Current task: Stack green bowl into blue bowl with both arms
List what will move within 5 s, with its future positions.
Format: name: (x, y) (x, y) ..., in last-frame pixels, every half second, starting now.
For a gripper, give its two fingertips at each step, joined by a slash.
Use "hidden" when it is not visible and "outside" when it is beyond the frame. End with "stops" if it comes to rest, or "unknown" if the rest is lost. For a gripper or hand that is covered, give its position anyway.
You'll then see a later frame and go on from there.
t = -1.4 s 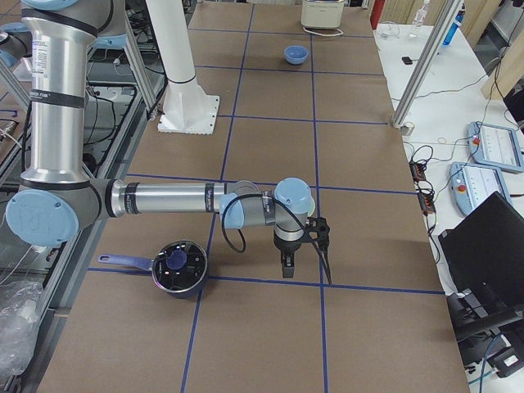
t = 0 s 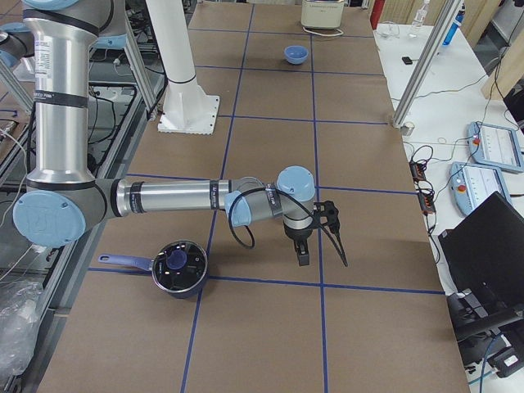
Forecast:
blue bowl: (296, 55) (296, 55) (296, 55) (296, 55) (297, 56) (298, 56) (300, 61) (303, 78) (297, 98) (293, 110) (291, 111)
robot's left gripper: outside outside (303, 6)/(301, 12) (301, 30)/(300, 37) (301, 43)/(299, 50) (300, 49)/(299, 49) (303, 50)/(303, 50) (303, 69)/(303, 69) (294, 95)/(294, 95) (290, 102)/(290, 103) (289, 103)/(289, 104)
robot's right gripper: (297, 235)/(303, 261) (300, 228)/(308, 253) (305, 200)/(311, 222) (305, 190)/(309, 211) stops

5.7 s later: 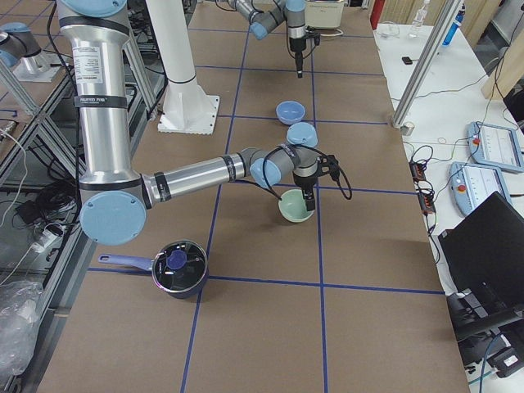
green bowl: (296, 206) (296, 206) (296, 206) (296, 206) (296, 205) (299, 202) (302, 199) (298, 164) (294, 129) (291, 100) (290, 103)
robot's left gripper: (300, 71)/(299, 78) (313, 26)/(310, 32) outside outside outside stops
robot's right gripper: (305, 189)/(310, 209) (303, 191)/(310, 211) (302, 199)/(310, 219) (303, 208)/(312, 227) (303, 209)/(311, 224) (304, 217)/(305, 219) (307, 210)/(307, 211) (313, 177)/(313, 178) (302, 129)/(302, 130) (285, 108)/(285, 109) (281, 111)/(281, 112)

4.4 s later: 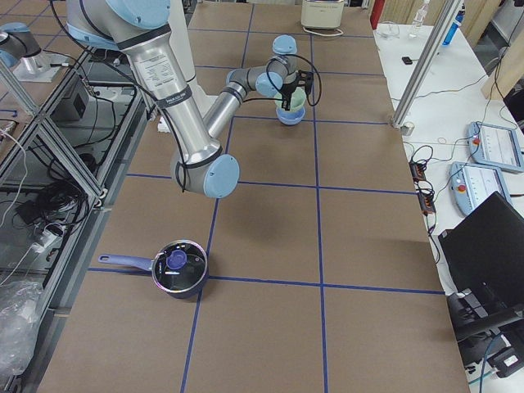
green bowl: (291, 99) (290, 103) (289, 106) (289, 109) stops
robot's right gripper: (287, 109)/(287, 110) (281, 111)/(281, 111) (283, 113)/(283, 114) (288, 116)/(288, 117) (289, 117)/(289, 118) (288, 117)/(288, 117) (294, 110)/(292, 118) (321, 116)/(321, 132) (342, 167)/(348, 187) (327, 225)/(333, 251) (307, 247)/(310, 276)

